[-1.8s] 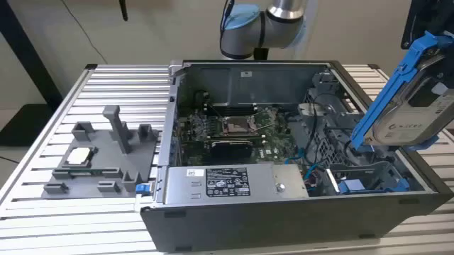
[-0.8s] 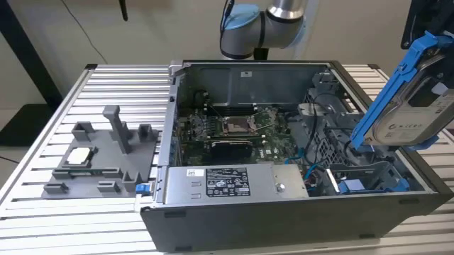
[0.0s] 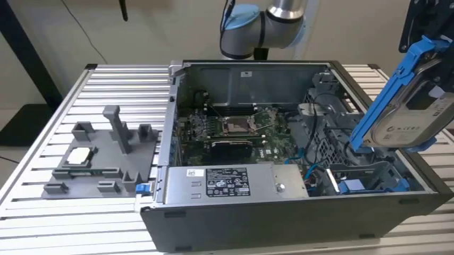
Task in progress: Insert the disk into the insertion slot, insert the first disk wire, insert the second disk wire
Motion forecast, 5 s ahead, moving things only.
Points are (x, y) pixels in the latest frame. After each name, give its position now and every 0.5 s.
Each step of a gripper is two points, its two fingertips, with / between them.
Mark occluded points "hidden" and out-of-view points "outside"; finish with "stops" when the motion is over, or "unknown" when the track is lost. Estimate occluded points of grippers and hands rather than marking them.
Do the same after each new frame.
hard disk in blue caddy: (423, 104) (420, 107) (417, 111) (415, 114) (412, 118) (410, 121) (406, 125) (404, 128) (402, 131) (400, 133) (398, 136)
gripper: (401, 96)/(413, 108) (398, 100)/(410, 112) (397, 102)/(409, 114) (395, 105)/(406, 117) (393, 109)/(404, 121) (391, 112)/(402, 124) (388, 116)/(399, 128) (386, 119)/(397, 131) (384, 122)/(394, 134) (382, 125)/(392, 137) (380, 128)/(391, 140)

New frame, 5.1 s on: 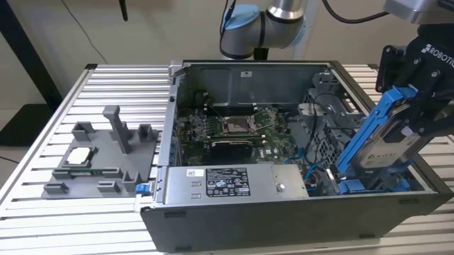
hard disk in blue caddy: (397, 137) (395, 139) (393, 141) (392, 143) (391, 144) (390, 145) (388, 145) stops
gripper: (380, 128)/(390, 140) (378, 130)/(388, 142) (376, 133)/(387, 145) (375, 134)/(385, 146) (374, 134)/(384, 146) (373, 134)/(383, 146) (372, 135)/(381, 147) (371, 136)/(380, 148) stops

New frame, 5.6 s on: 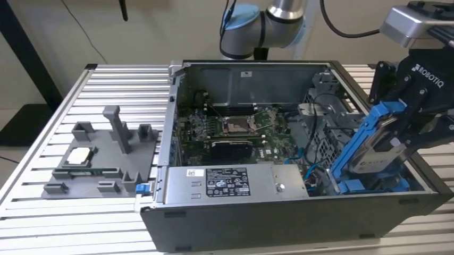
hard disk in blue caddy: (387, 147) (387, 150) (384, 152) (376, 163) (359, 186) (355, 192) (355, 193) (354, 195) stops
gripper: (371, 138)/(380, 150) (370, 139)/(379, 151) (367, 142)/(375, 154) (364, 146)/(373, 158) (362, 146)/(373, 162) (361, 141)/(374, 160) (360, 137)/(373, 157) (360, 133)/(372, 153) (360, 130)/(372, 149) (360, 127)/(371, 146) (359, 125)/(369, 144)

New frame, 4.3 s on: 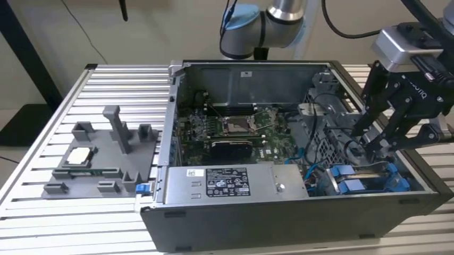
gripper: (360, 128)/(372, 147) (360, 125)/(371, 145) (357, 125)/(367, 144) (357, 126)/(364, 140) (358, 126)/(363, 137) (359, 128)/(361, 135) stops

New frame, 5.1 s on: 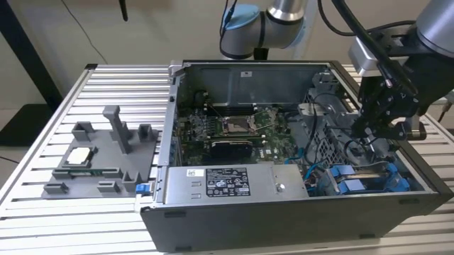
gripper: (358, 129)/(359, 134) (359, 131)/(361, 135) (362, 134)/(364, 138) (364, 138)/(366, 143) (366, 142)/(369, 147) (372, 146)/(375, 150) (374, 148)/(377, 152) (374, 148)/(377, 153) (375, 149)/(378, 153) (377, 150)/(379, 155) (377, 153)/(380, 157)

